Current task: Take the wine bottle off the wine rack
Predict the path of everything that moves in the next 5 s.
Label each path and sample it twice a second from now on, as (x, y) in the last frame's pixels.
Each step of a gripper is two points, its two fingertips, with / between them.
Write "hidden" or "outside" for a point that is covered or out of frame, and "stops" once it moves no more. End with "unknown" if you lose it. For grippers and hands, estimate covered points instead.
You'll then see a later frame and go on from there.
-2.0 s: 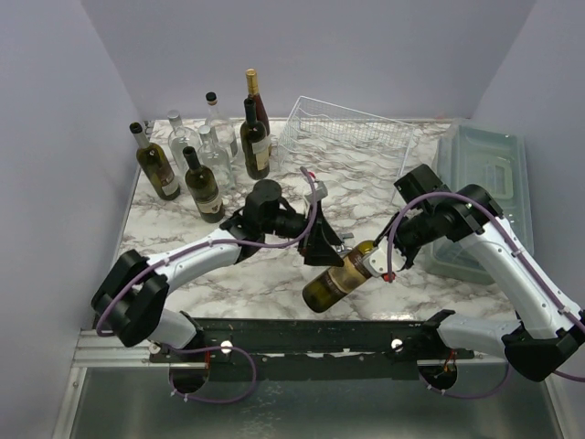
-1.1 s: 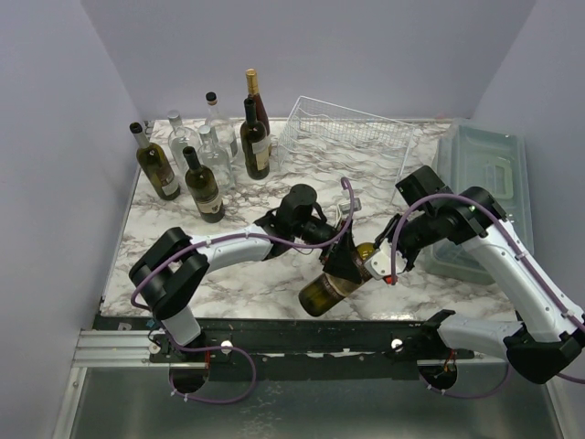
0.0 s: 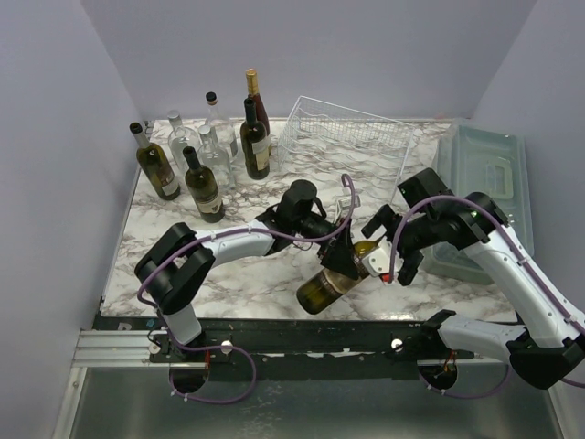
green wine bottle with brown label: (340, 271) (330, 273) (323, 272) (318, 270) (314, 268) (317, 269) stops
robot's left gripper: (361, 267)/(359, 275) (347, 268)/(349, 277) (326, 261)/(332, 276) (318, 256)/(331, 275) (316, 253)/(333, 272) (319, 253)/(337, 272) (321, 253)/(339, 271) (322, 249)/(342, 268) (322, 232)/(342, 247) (334, 226)/(347, 235) (340, 228)/(346, 233)
robot's right gripper: (388, 261)/(365, 230) (377, 267)/(361, 227) (358, 241)/(365, 203) (341, 218)/(350, 202) (332, 219)/(337, 210) (328, 220)/(330, 214) (327, 217)/(329, 213) (328, 220)/(330, 216) stops

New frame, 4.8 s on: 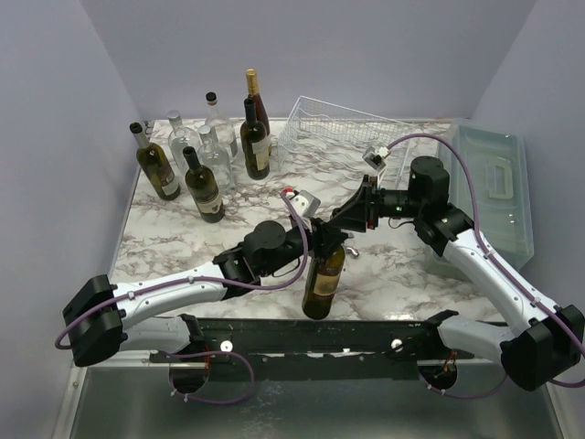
green wine bottle with brown label: (324, 269) (316, 271) (307, 273) (282, 253) (256, 222) (252, 201) (252, 183) (253, 173) (252, 169) stops
robot's left gripper: (338, 227)/(347, 233) (339, 231)/(345, 236) (322, 234)/(329, 239) (289, 213)/(296, 217) (260, 183)/(268, 187) (254, 164)/(262, 167) (253, 146)/(261, 148) (250, 137)/(258, 139) (248, 134)/(255, 136) stops
robot's right gripper: (329, 222)/(330, 217) (330, 225)/(331, 220) (334, 233)/(336, 218) (353, 232)/(355, 208) (355, 240)/(359, 215) (357, 243)/(364, 216) stops

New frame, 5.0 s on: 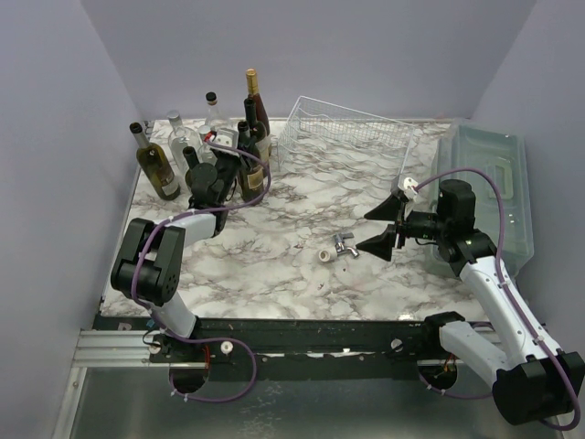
robot's left gripper: (244, 132)/(252, 134) (243, 133)/(252, 136) (233, 128)/(255, 133) (217, 122)/(251, 129) (204, 149)/(238, 153) (215, 211)/(245, 223) (218, 233)/(246, 245) (211, 232)/(241, 243) stops
robot's right gripper: (357, 244)/(364, 216) (357, 244)/(364, 216) (357, 245)/(364, 217) (358, 246)/(365, 217) (359, 242)/(369, 213) (378, 217)/(401, 197) (393, 201)/(423, 186) (399, 198)/(430, 191) (401, 200)/(432, 196) stops

